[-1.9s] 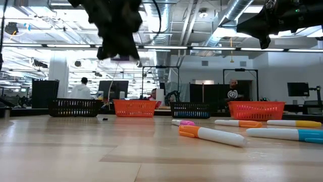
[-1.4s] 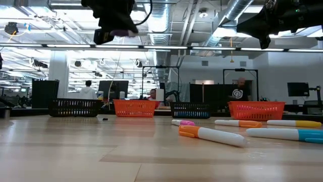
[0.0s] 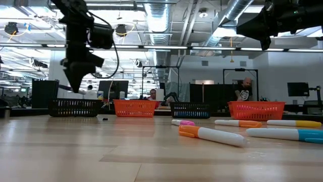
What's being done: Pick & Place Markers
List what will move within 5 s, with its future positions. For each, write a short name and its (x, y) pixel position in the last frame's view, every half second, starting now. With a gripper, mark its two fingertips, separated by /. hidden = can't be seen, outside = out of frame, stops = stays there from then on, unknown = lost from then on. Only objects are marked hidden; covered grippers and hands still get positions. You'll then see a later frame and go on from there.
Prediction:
purple-capped marker: (73, 90) (81, 93) (81, 101) (78, 108) hidden hidden hidden hidden hidden hidden hidden
robot's left gripper: (76, 92)/(76, 92) (83, 94)/(84, 95) (84, 103)/(85, 104) (81, 106)/(82, 107) (81, 105)/(84, 107) (90, 86)/(94, 87) (125, 54)/(128, 48) (162, 55)/(169, 43) (199, 37)/(206, 25) (187, 78)/(197, 71) (166, 109)/(179, 103)
robot's right gripper: (236, 31)/(236, 33) (236, 31)/(236, 33) (236, 31)/(236, 33) (236, 31)/(236, 33) (236, 31)/(236, 33) (236, 31)/(236, 34) (236, 33)/(236, 35) (236, 35)/(236, 38) (236, 36)/(236, 38) (239, 44)/(239, 46) (240, 47)/(240, 49)

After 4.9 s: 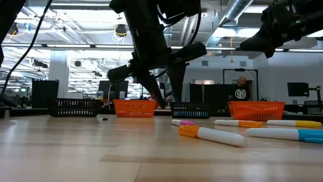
pink-capped marker: (183, 123) (183, 123) (183, 123) (175, 124) (163, 124) (159, 123) stops
robot's left gripper: (164, 109)/(178, 103) (164, 121)/(179, 117) (170, 112)/(183, 108) (160, 131)/(174, 129) (136, 128)/(151, 129) (147, 94)/(161, 93) (155, 97)/(165, 96) (158, 101)/(165, 101) (157, 104)/(161, 107) (163, 109)/(166, 112) (159, 126)/(160, 130)

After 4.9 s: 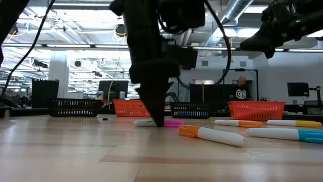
pink-capped marker: (159, 123) (159, 123) (159, 123) (159, 123) (160, 124) (159, 117) (151, 96) (120, 59) (116, 30) (108, 51) (100, 70)
robot's left gripper: (160, 120)/(161, 124) (156, 133)/(158, 138) (159, 132)/(163, 137) (160, 133)/(163, 137) (160, 134)/(163, 136) (161, 121)/(163, 122) (160, 95)/(162, 95) (121, 63)/(124, 62) (124, 24)/(126, 20) (126, 24)/(127, 20) (103, 78)/(106, 76)

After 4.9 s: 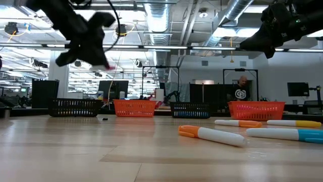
pink-capped marker: (102, 68) (93, 80) (83, 92) (77, 100) hidden hidden hidden hidden hidden hidden hidden
robot's left gripper: (106, 70)/(109, 67) (95, 85)/(97, 85) (80, 88)/(81, 88) (73, 106)/(74, 106) (77, 107)/(78, 107) (77, 106)/(78, 107) (84, 84)/(87, 84) (100, 56)/(104, 53) (136, 34)/(142, 24) (148, 40)/(156, 26) (151, 40)/(160, 27)
robot's right gripper: (240, 47)/(240, 49) (240, 47)/(240, 49) (240, 47)/(240, 49) (240, 47)/(240, 49) (240, 47)/(240, 49) (240, 47)/(240, 49) (240, 47)/(240, 49) (240, 47)/(240, 49) (241, 43)/(241, 45) (260, 63)/(258, 66) (279, 88)/(277, 90)

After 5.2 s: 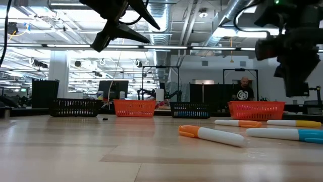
yellow-capped marker: (294, 123) (294, 123) (294, 123) (293, 123) (283, 117) (245, 72) (214, 35) (199, 19) (188, 13) (173, 7) (171, 8)
robot's left gripper: (152, 42)/(160, 29) (152, 42)/(160, 30) (152, 42)/(161, 30) (153, 42)/(161, 31) (153, 42)/(161, 30) (154, 41)/(161, 30) (167, 26)/(174, 13) (176, 20)/(180, 5) (177, 16)/(180, 2) (177, 15)/(180, 1) (178, 12)/outside
robot's right gripper: (290, 94)/(288, 95) (300, 108)/(298, 109) (301, 121)/(299, 121) (302, 129)/(302, 128) (294, 124)/(294, 124) (245, 79)/(246, 81) (206, 25)/(206, 28) (197, 15)/(197, 18) (187, 10)/(187, 12) (172, 5)/(172, 9) (171, 6)/(171, 9)

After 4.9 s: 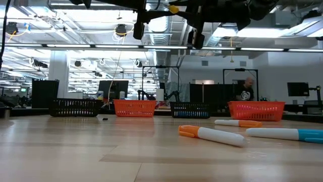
yellow-capped marker: (171, 8) (171, 8) (171, 9) (169, 11) (151, 22) (113, 40) (104, 58) (93, 77) (83, 91) (79, 100) hidden
robot's left gripper: (178, 12)/outside (178, 13)/outside (179, 11)/(179, 8) (179, 11)/(180, 7) (162, 27)/(164, 24) (121, 48)/(122, 46) (109, 64)/(110, 63) (94, 87)/(96, 87) (84, 97)/(85, 97) (78, 102)/(79, 102) (75, 107)/(76, 108)
robot's right gripper: (171, 7)/(171, 9) (171, 9)/(171, 11) (172, 10)/(171, 13) (177, 4)/(176, 9) (187, 27)/(186, 32) (191, 19)/(189, 23) (215, 19)/(214, 22) (230, 21)/(229, 24) (231, 24)/(230, 27) (228, 12)/(227, 16) (229, 9)/(228, 12)

